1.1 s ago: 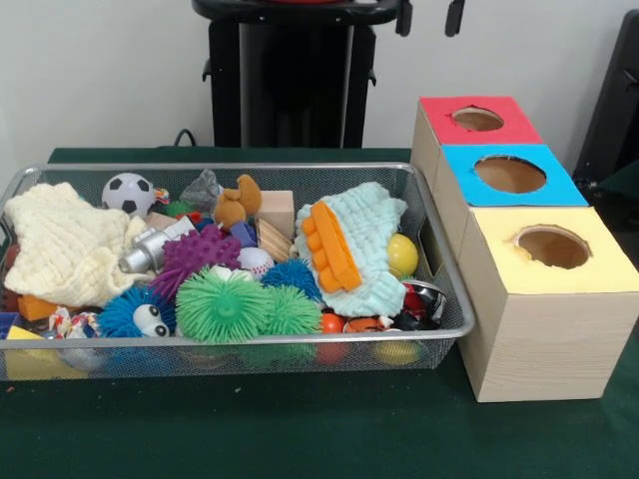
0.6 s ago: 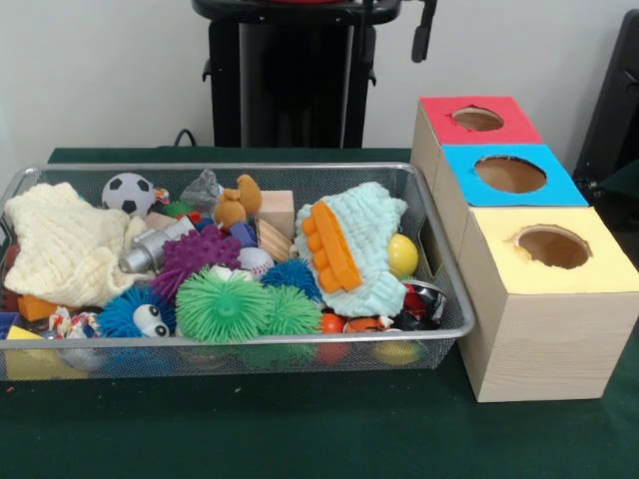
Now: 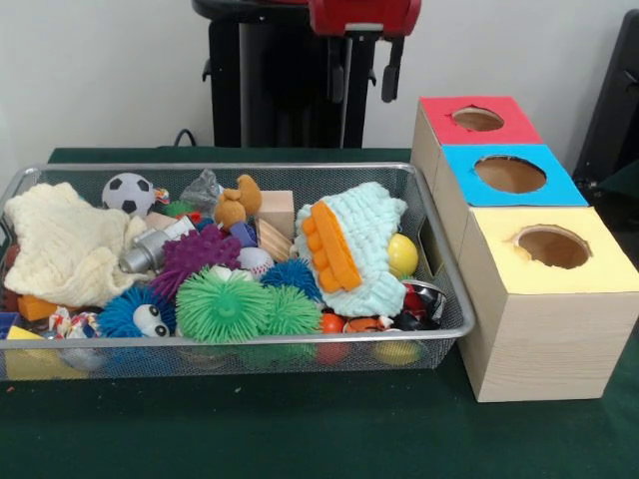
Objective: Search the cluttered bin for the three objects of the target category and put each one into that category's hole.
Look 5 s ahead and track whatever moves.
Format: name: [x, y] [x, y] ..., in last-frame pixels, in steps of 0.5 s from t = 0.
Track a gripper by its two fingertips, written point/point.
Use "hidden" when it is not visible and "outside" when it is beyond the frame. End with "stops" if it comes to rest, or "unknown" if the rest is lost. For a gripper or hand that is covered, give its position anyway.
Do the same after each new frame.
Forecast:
gripper: [376, 103]/[337, 104] [353, 135]/[313, 137] [321, 152]/[280, 155] [290, 163]/[248, 166] [236, 193]/[193, 198] [199, 218]/[157, 222] [176, 244]/[134, 249] [154, 267]/[113, 272] [149, 283]/[109, 288] [133, 290]/[92, 297] [116, 304]/[73, 313]

